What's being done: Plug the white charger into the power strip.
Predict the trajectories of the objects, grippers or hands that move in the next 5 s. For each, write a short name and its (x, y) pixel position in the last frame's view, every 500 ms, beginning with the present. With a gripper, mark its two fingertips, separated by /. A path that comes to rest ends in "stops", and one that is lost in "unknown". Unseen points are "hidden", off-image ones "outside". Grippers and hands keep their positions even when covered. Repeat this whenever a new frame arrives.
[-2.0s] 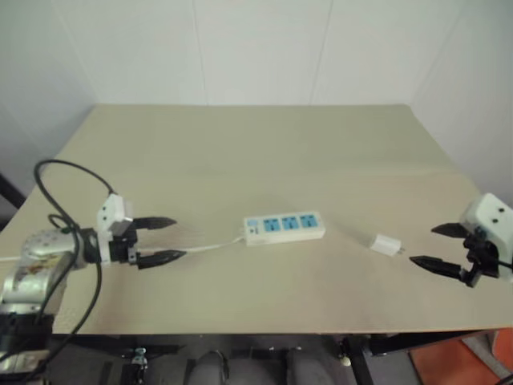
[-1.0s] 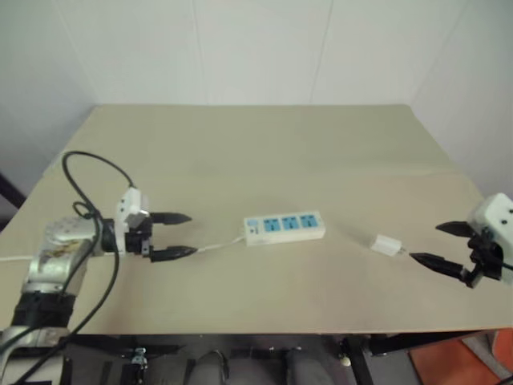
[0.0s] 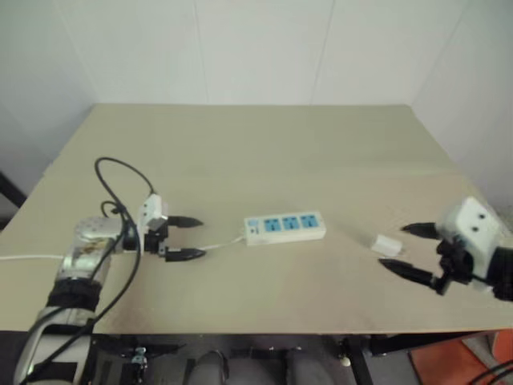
white power strip with blue sockets: (284, 229) (289, 229) (289, 229) (282, 243) (285, 239) (284, 239) (284, 239) (284, 239) (284, 239) (286, 240) (290, 246)
left gripper: (204, 223)/(207, 253) (232, 228)/(236, 255) (231, 237)/(232, 245) (226, 268)/(228, 274) (225, 245)/(231, 260) (225, 224)/(234, 254) (240, 228)/(249, 258) (250, 229)/(257, 260) (255, 229)/(263, 259) (257, 231)/(266, 257) (259, 235)/(267, 261)
right gripper: (400, 229)/(378, 260) (364, 235)/(344, 265) (361, 238)/(341, 269) (354, 239)/(335, 269) (364, 238)/(344, 267) (366, 241)/(345, 268) (364, 242)/(342, 269) (364, 244)/(341, 269) (363, 245)/(340, 269) (364, 241)/(342, 268) (379, 224)/(367, 253)

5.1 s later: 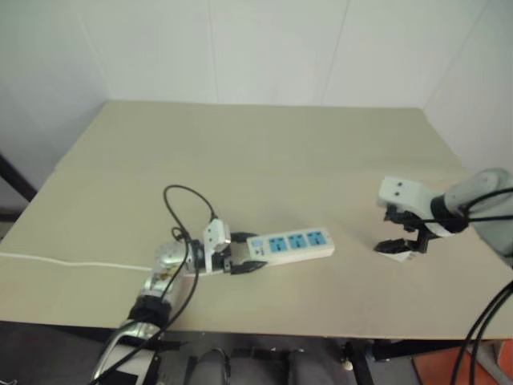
white power strip with blue sockets: (291, 247) (295, 250) (299, 253) (302, 255) (300, 255) (299, 255) (297, 255) (297, 255) (294, 255) stops
white charger: (396, 250) (396, 250) (397, 250) (393, 243) (354, 240) (315, 237) (284, 235) (283, 237) (282, 239) stops
left gripper: (260, 236)/(268, 262) (263, 237)/(271, 264) (267, 238)/(274, 266) (269, 239)/(276, 268) (268, 238)/(274, 268) (267, 238)/(272, 267) (266, 237)/(270, 267) (266, 238)/(270, 267) (264, 238)/(268, 268) (262, 239)/(266, 268) (246, 240)/(249, 271)
right gripper: (382, 220)/(374, 249) (383, 228)/(378, 253) (387, 233)/(381, 253) (385, 233)/(378, 246) (349, 229)/(342, 242) (313, 225)/(306, 238) (284, 222)/(277, 235) (283, 225)/(277, 239) (282, 228)/(276, 241) (280, 229)/(273, 243) (301, 227)/(296, 247)

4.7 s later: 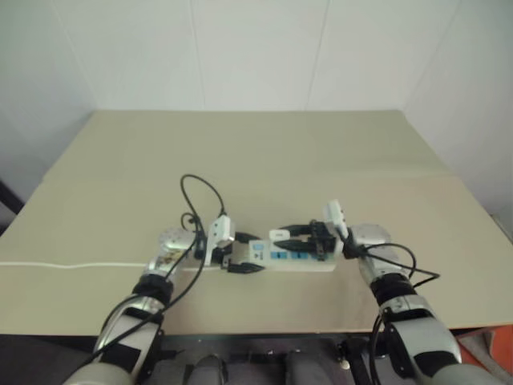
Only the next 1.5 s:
left gripper: (261, 239)/(265, 268) (236, 240)/(238, 272) (210, 241)/(211, 277) (190, 241)/(190, 281)
right gripper: (279, 229)/(273, 243) (316, 226)/(312, 250) (353, 224)/(351, 256) (387, 221)/(386, 261)

